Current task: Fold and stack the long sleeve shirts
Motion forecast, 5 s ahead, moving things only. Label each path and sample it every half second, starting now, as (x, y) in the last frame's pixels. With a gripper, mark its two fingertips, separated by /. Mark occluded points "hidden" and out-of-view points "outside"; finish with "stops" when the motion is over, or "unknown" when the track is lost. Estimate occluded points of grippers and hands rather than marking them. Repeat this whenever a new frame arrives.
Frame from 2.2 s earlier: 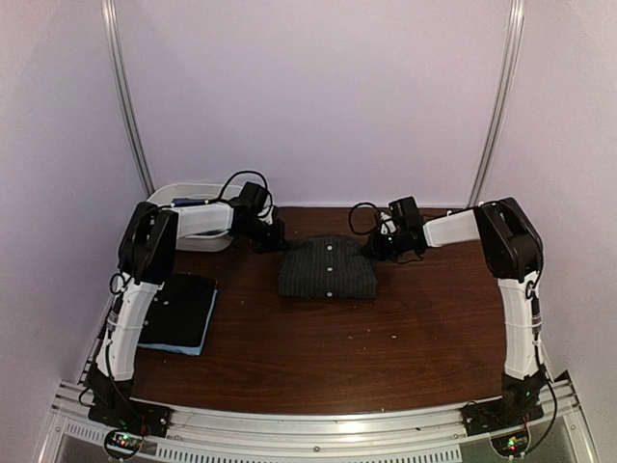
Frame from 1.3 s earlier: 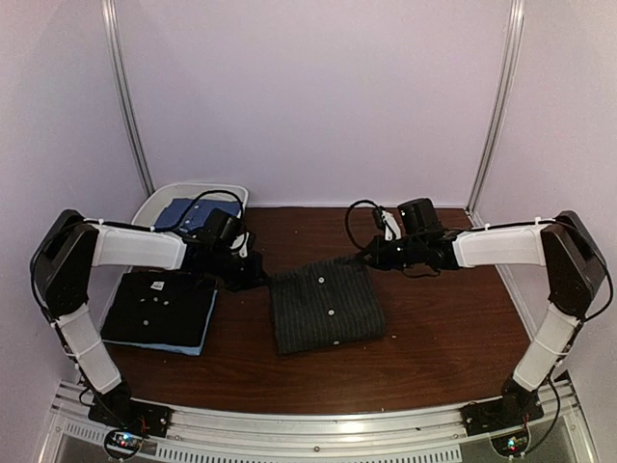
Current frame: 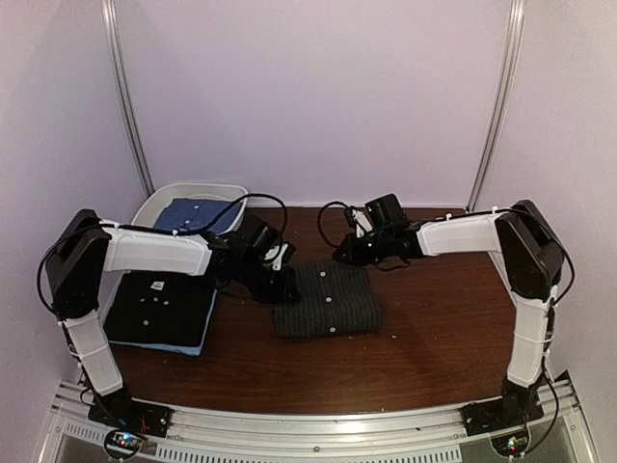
dark pinstriped shirt: (325, 300) (327, 302) (327, 302) (327, 302) (326, 303) (325, 303) (325, 303) (325, 303) (325, 303) (319, 304) (312, 305)
robot's left gripper: (299, 299)/(300, 299) (290, 328)/(291, 328) (294, 315)/(294, 315) (317, 319)/(318, 319) (319, 332)/(319, 332) (298, 312)/(299, 312) (272, 309)/(276, 308) (268, 309)/(277, 306) (268, 312)/(279, 308) (282, 311)/(285, 310) (273, 307)/(274, 307)
robot's right gripper: (335, 256)/(338, 257) (335, 264)/(337, 264) (338, 241)/(343, 243) (347, 298)/(353, 299) (362, 318)/(368, 318) (367, 323)/(374, 324) (356, 275)/(363, 276) (361, 281)/(368, 282) (363, 281)/(369, 283) (364, 282)/(371, 284) (362, 270)/(369, 272)

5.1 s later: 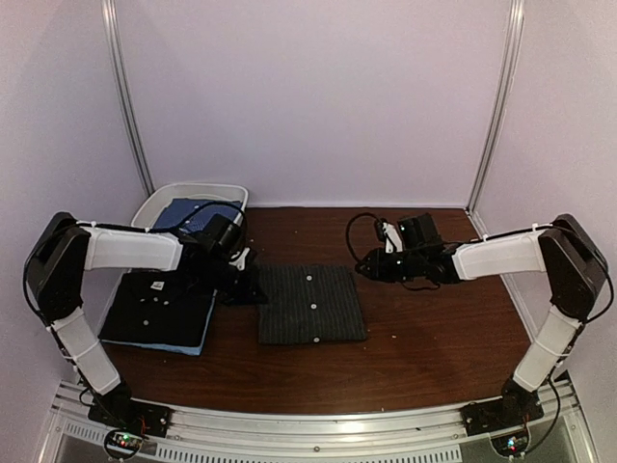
dark pinstriped shirt: (310, 305) (293, 303) (285, 293) (251, 257) (264, 275) (294, 295) (312, 305) (315, 308) (321, 315) (323, 321) (323, 323)
robot's left gripper: (265, 301)/(266, 301) (247, 298)/(247, 298) (252, 275)/(252, 275) (273, 227)/(274, 227) (291, 255)/(292, 254) (327, 273)/(332, 270) (318, 281)/(336, 274) (257, 301)/(274, 297) (265, 308)/(275, 305) (267, 336)/(279, 333) (251, 306)/(263, 302)
robot's right gripper: (355, 269)/(363, 270) (316, 286)/(323, 286) (316, 298)/(323, 299) (259, 290)/(265, 293) (286, 299)/(292, 302) (346, 263)/(356, 270) (369, 274)/(384, 280) (355, 304)/(368, 306) (357, 311)/(361, 312) (373, 321)/(377, 321) (368, 284)/(378, 285)

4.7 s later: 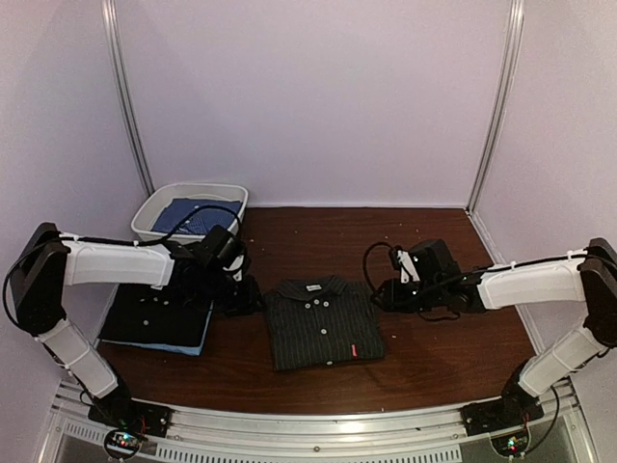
robot's left gripper: (253, 312)/(266, 308) (258, 305)/(269, 302) (268, 302)/(275, 300) (272, 299)/(274, 299) (275, 295)/(276, 295) (275, 296)/(276, 295) (276, 295)/(277, 295) (277, 292)/(277, 292) (280, 294)/(281, 294) (265, 291)/(279, 289) (256, 273)/(271, 270)
robot's right gripper: (372, 298)/(382, 300) (360, 288)/(369, 289) (355, 291)/(364, 292) (354, 291)/(363, 292) (354, 286)/(361, 287) (357, 291)/(367, 291) (355, 291)/(359, 291) (361, 276)/(361, 276) (369, 286)/(371, 286) (365, 287)/(381, 287) (362, 311)/(376, 310)

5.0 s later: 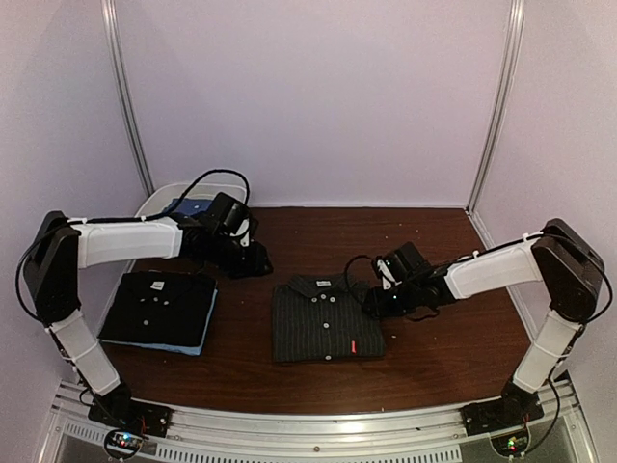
dark pinstriped shirt: (327, 318) (328, 318) (361, 301) (391, 286) (398, 283) stops
folded black shirt: (159, 309) (159, 309) (159, 309) (159, 309) (159, 309) (159, 309) (159, 309) (165, 308) (220, 300) (248, 296) (255, 296)
folded light blue shirt: (160, 316) (160, 316) (160, 316) (160, 316) (160, 316) (160, 316) (160, 316) (166, 315) (221, 307) (248, 304) (255, 304)
robot's left gripper: (256, 273)/(272, 270) (249, 274)/(265, 271) (237, 276)/(253, 274) (217, 291)/(234, 290) (202, 303)/(219, 304) (198, 309)/(215, 312) (199, 309)/(210, 312) (208, 308)/(211, 308) (268, 294)/(270, 294) (298, 291)/(301, 291) (316, 286)/(330, 285)
robot's right gripper: (362, 310)/(376, 309) (365, 311)/(365, 311) (394, 288)/(395, 288) (425, 272)/(426, 272) (423, 262)/(441, 261) (420, 211)/(443, 217) (425, 191)/(451, 203) (425, 194)/(451, 205) (420, 201)/(446, 211) (415, 214)/(441, 223) (412, 227)/(440, 235)

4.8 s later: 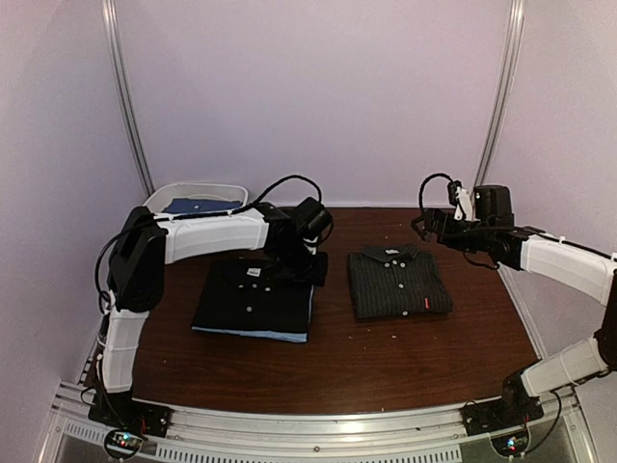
dark pinstriped shirt: (398, 283) (398, 283) (398, 283) (399, 283) (399, 283) (395, 282) (371, 277) (298, 277) (258, 286) (252, 291) (252, 291)
robot's left gripper: (311, 286)/(324, 285) (333, 282)/(348, 280) (343, 290)/(359, 287) (349, 288)/(363, 285) (360, 288)/(360, 288) (360, 278)/(360, 278) (340, 257)/(340, 257) (264, 258)/(264, 257) (207, 270)/(207, 270) (187, 299)/(199, 295) (173, 295)/(189, 288)
robot's right gripper: (412, 223)/(439, 232) (422, 239)/(451, 247) (427, 276)/(454, 285) (424, 273)/(444, 280) (424, 278)/(429, 280) (423, 278)/(424, 278) (399, 270)/(400, 270) (330, 265)/(331, 265) (284, 273)/(285, 273) (288, 289)/(299, 292) (291, 270)/(321, 275)

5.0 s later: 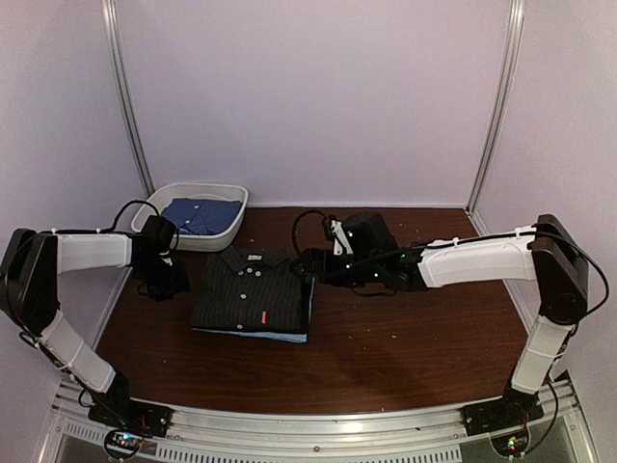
dark pinstriped shirt: (252, 291) (252, 291) (290, 298) (361, 310) (429, 322) (470, 325) stops
folded black shirt: (255, 296) (255, 296) (294, 303) (361, 314) (427, 325) (469, 329) stops
folded light blue shirt: (255, 304) (255, 304) (293, 310) (359, 321) (424, 332) (465, 334) stops
robot's left gripper: (174, 296)/(190, 289) (188, 296)/(202, 291) (219, 296)/(233, 291) (299, 309)/(313, 306) (368, 331)/(381, 329) (413, 333)/(424, 330) (406, 329)/(418, 327) (370, 291)/(384, 289) (287, 230)/(309, 226) (228, 204)/(262, 199) (210, 212)/(247, 207)
robot's right gripper: (292, 268)/(323, 272) (317, 247)/(351, 251) (338, 239)/(372, 244) (353, 239)/(386, 242) (376, 239)/(409, 244) (395, 238)/(429, 245) (399, 240)/(434, 246) (403, 235)/(438, 242) (389, 230)/(425, 237) (381, 216)/(416, 225) (381, 203)/(415, 212)

